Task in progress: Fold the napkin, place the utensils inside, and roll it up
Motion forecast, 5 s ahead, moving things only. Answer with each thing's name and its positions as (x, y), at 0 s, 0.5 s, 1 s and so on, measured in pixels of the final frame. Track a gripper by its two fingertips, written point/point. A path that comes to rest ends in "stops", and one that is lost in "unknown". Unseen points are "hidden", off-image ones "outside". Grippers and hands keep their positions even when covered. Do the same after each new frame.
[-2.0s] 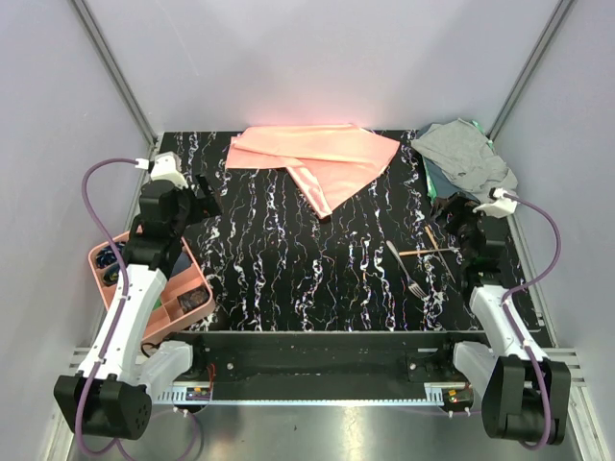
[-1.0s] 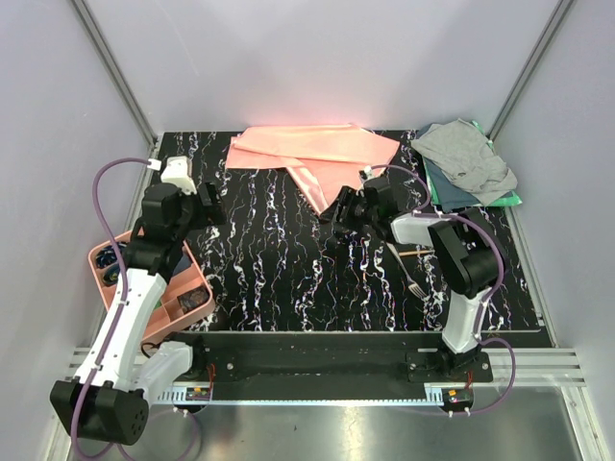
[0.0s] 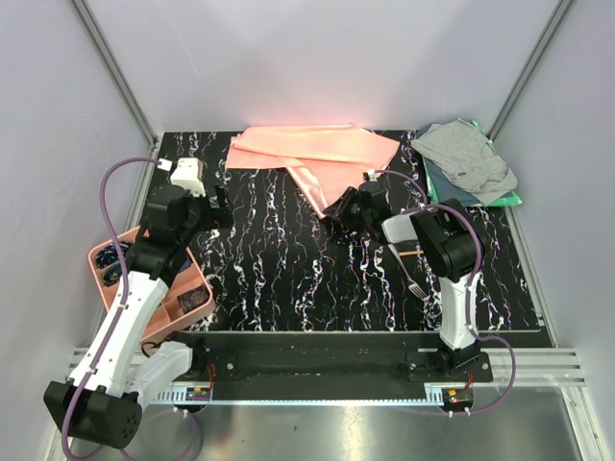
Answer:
pink satin napkin: (320, 158) (336, 170) (351, 181) (356, 185) stops
robot's left gripper: (198, 205)/(232, 204) (210, 207)/(238, 204) (252, 233)/(268, 230) (258, 229)/(270, 227) (266, 228)/(269, 228) (268, 227)/(268, 227) (262, 228)/(268, 227) (261, 231)/(272, 230) (262, 231)/(274, 231) (260, 232)/(278, 231) (265, 230)/(275, 230)
robot's right gripper: (325, 211)/(328, 214) (352, 221)/(352, 221) (395, 224)/(395, 224) (398, 230)/(398, 230) (396, 232)/(396, 232) (394, 233)/(394, 233) (391, 234)/(391, 234) (391, 236)/(391, 236) stops

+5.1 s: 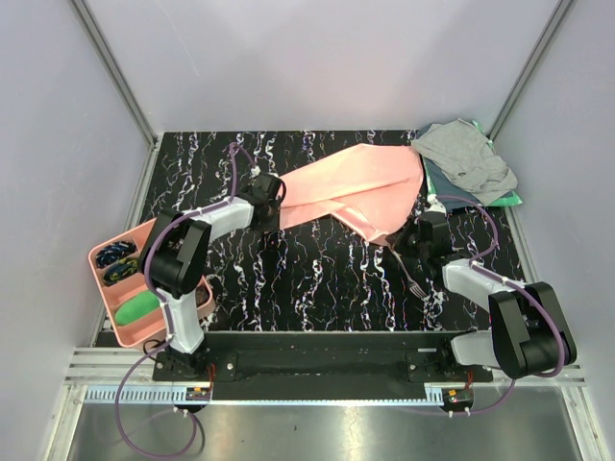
pink satin napkin: (358, 187) (354, 187) (341, 188) (313, 200) (310, 212) (306, 161) (308, 140) (299, 187) (297, 212) (301, 219) (301, 219)
robot's left gripper: (265, 230)/(274, 230) (268, 229)/(268, 229) (249, 190)/(249, 190) (181, 158)/(181, 158) (206, 120)/(206, 120) (205, 94)/(205, 94) (161, 120)/(161, 120) (173, 93)/(173, 93) (211, 134)/(226, 131) (197, 127)/(226, 121) (298, 195)/(323, 203)
robot's right gripper: (388, 238)/(388, 238) (388, 238)/(388, 238) (404, 199)/(404, 199) (445, 157)/(445, 157) (419, 123)/(419, 123) (417, 95)/(417, 95) (449, 110)/(449, 110) (435, 87)/(435, 87) (367, 120)/(373, 119) (354, 137)/(377, 135) (421, 182)/(444, 193)

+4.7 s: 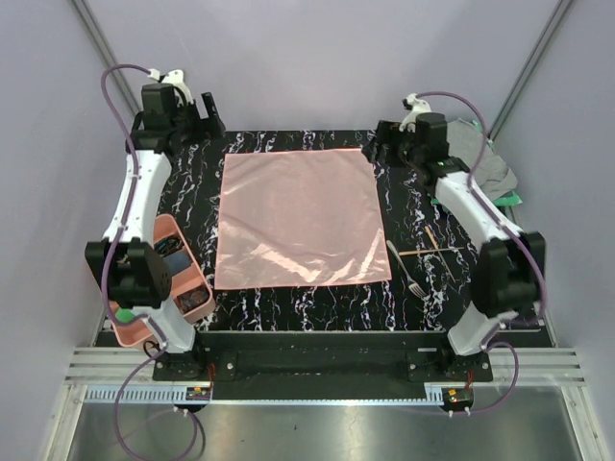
pink satin napkin: (301, 219) (301, 219) (301, 219) (301, 219) (301, 219) (301, 219) (292, 214) (275, 202) (269, 196) stops
robot's left gripper: (194, 134)/(225, 127) (344, 240)/(363, 253) (383, 283)/(393, 292) (391, 277)/(399, 283) (385, 276)/(394, 282) (390, 277)/(390, 277) (364, 243)/(364, 243) (247, 181)/(247, 181) (229, 156)/(229, 156) stops
robot's right gripper: (364, 151)/(388, 152) (445, 191)/(467, 206) (455, 200)/(476, 216) (454, 198)/(476, 214) (454, 197)/(476, 213) (455, 196)/(477, 212) (455, 197)/(477, 212) (458, 185)/(480, 202) (461, 179)/(483, 196) stops

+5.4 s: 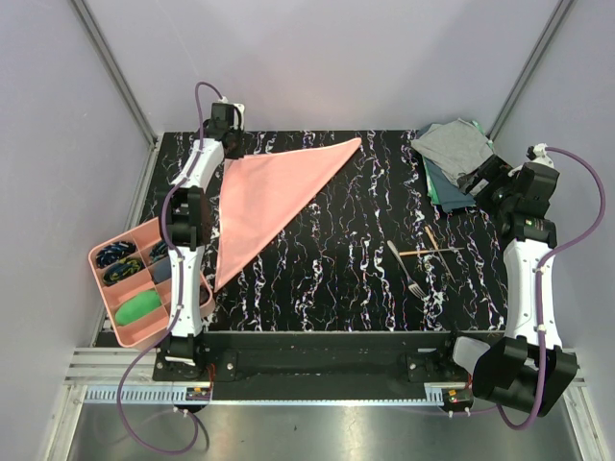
silver fork: (406, 271) (406, 271) (406, 271) (406, 271) (406, 271) (404, 271) (382, 268) (363, 264) (352, 259) (348, 257) (343, 254)
robot's left gripper: (234, 156)/(234, 156) (232, 155)/(234, 155) (221, 143)/(248, 143) (210, 137)/(244, 137) (223, 193)/(253, 193) (225, 193)/(255, 193) (225, 193)/(255, 192) (230, 193)/(259, 192) (235, 194)/(263, 193) (240, 194)/(267, 193) (243, 194)/(269, 193)
robot's right gripper: (460, 180)/(482, 197) (460, 179)/(482, 196) (458, 183)/(480, 198) (393, 236)/(413, 242) (391, 258)/(408, 261) (393, 264)/(407, 266) (389, 264)/(389, 264) (356, 241)/(356, 241) (344, 241)/(347, 243) (347, 249)/(357, 255) (347, 254)/(347, 254)

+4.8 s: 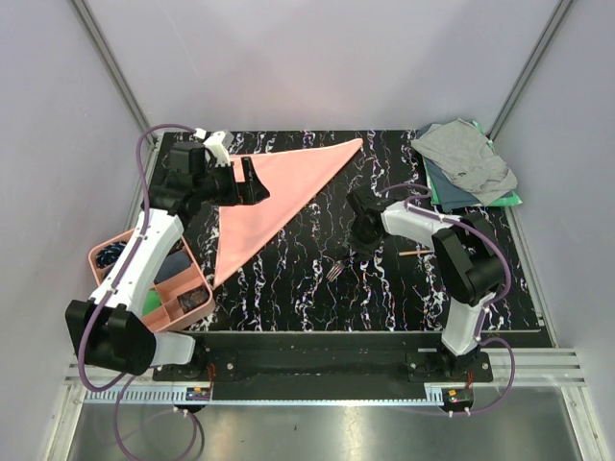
silver fork: (348, 257) (333, 245) (298, 209) (280, 195) stops
thin copper-coloured utensil: (430, 252) (430, 252) (430, 252) (430, 252) (430, 252) (430, 252) (430, 252) (430, 252) (425, 245) (412, 234) (361, 232)
thin copper-coloured utensil: hidden hidden (439, 254) (439, 254) (439, 254) (439, 254) (439, 254) (439, 254) (437, 250) (429, 243) (384, 221)
robot's left gripper: (242, 194)/(268, 193) (246, 196)/(272, 195) (246, 197)/(272, 195) (246, 197)/(272, 195) (246, 197)/(272, 195) (246, 197)/(272, 195) (247, 199)/(274, 198) (250, 202)/(277, 202) stops
robot's right gripper: (346, 253)/(355, 259) (335, 244)/(335, 244) (297, 205)/(297, 205) (276, 190)/(276, 190) (280, 196)/(280, 196) (275, 185)/(283, 190) (394, 185)/(403, 194) (412, 241)/(419, 250) (411, 245)/(414, 249) (400, 243)/(400, 243) (360, 247)/(360, 247)

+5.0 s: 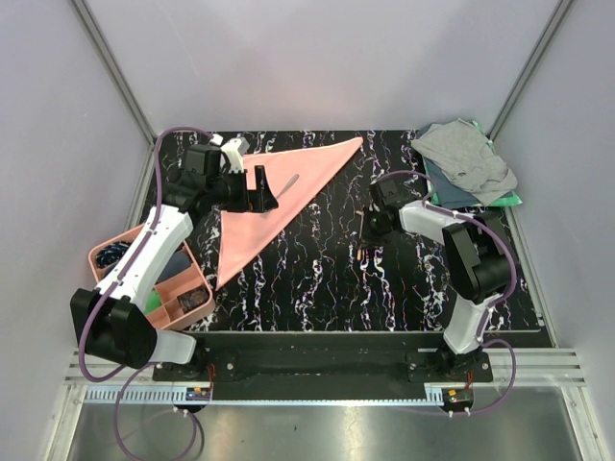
thin copper-coloured utensil: (361, 232) (360, 234) (360, 234) (360, 235) (367, 239) (376, 247) (376, 247) (375, 244) (373, 231) (374, 226) (376, 226)
thin copper-coloured utensil: (384, 221) (385, 223) (385, 223) (385, 223) (388, 241) (391, 251) stops
robot's right gripper: (360, 247)/(360, 247) (361, 219)/(378, 215) (371, 222)/(382, 213) (367, 219)/(372, 214) (378, 225)/(378, 225) (393, 224)/(393, 224) (364, 251)/(372, 248) (353, 278)/(364, 277) (334, 233)/(347, 233) (340, 228)/(355, 223) (341, 221)/(352, 212)

